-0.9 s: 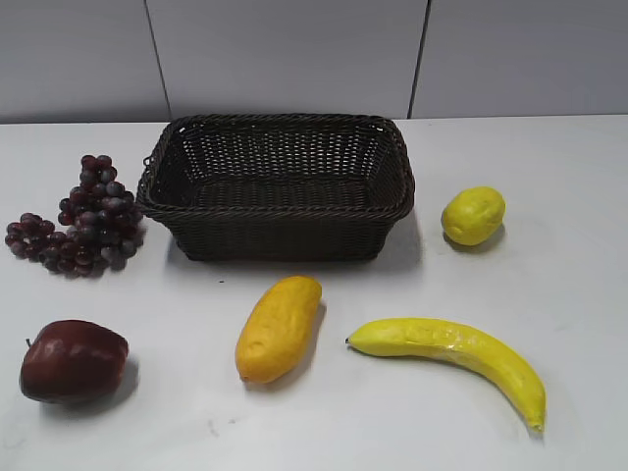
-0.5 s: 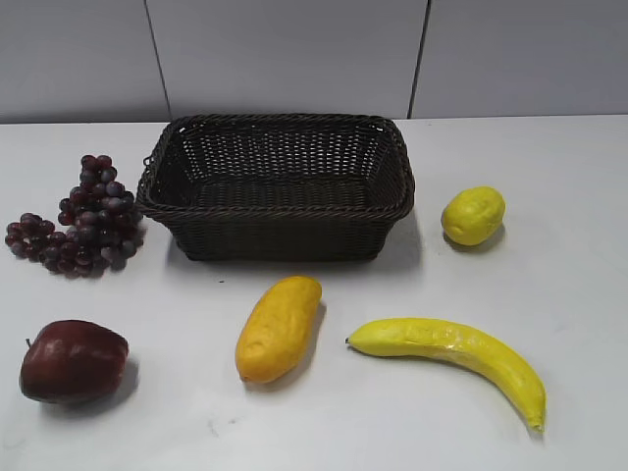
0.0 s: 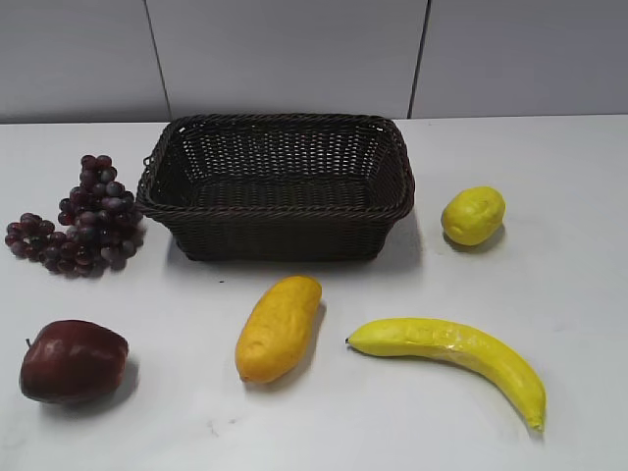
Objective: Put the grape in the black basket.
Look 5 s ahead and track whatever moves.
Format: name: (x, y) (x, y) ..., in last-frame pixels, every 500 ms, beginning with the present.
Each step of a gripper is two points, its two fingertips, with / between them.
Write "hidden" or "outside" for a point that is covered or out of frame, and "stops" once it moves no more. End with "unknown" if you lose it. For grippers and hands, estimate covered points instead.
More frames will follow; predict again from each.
bunch of dark purple grapes: (80, 222) (80, 222) (80, 222) (80, 222) (80, 222) (80, 222) (80, 222) (80, 222) (80, 222) (78, 222) (66, 155)
black robot gripper: outside outside outside outside outside (0, 159)/(36, 150) (28, 188)/(76, 180) (51, 224)/(97, 217) (61, 235)/(98, 228) (68, 238)/(96, 232) (44, 156)/(70, 149)

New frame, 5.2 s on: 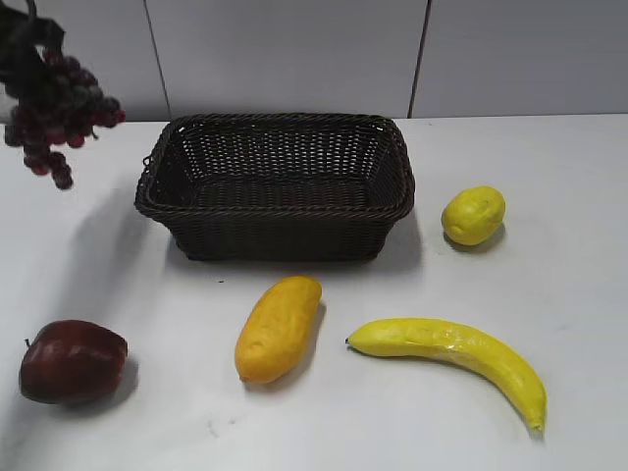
bunch of dark purple grapes: (60, 115) (96, 5) (245, 3) (281, 151) (281, 176) (286, 182) stops
black robot gripper: (31, 108)/(57, 101) outside outside (267, 133)/(291, 124) (248, 156)/(279, 153) (230, 141)/(269, 145) outside outside outside outside outside

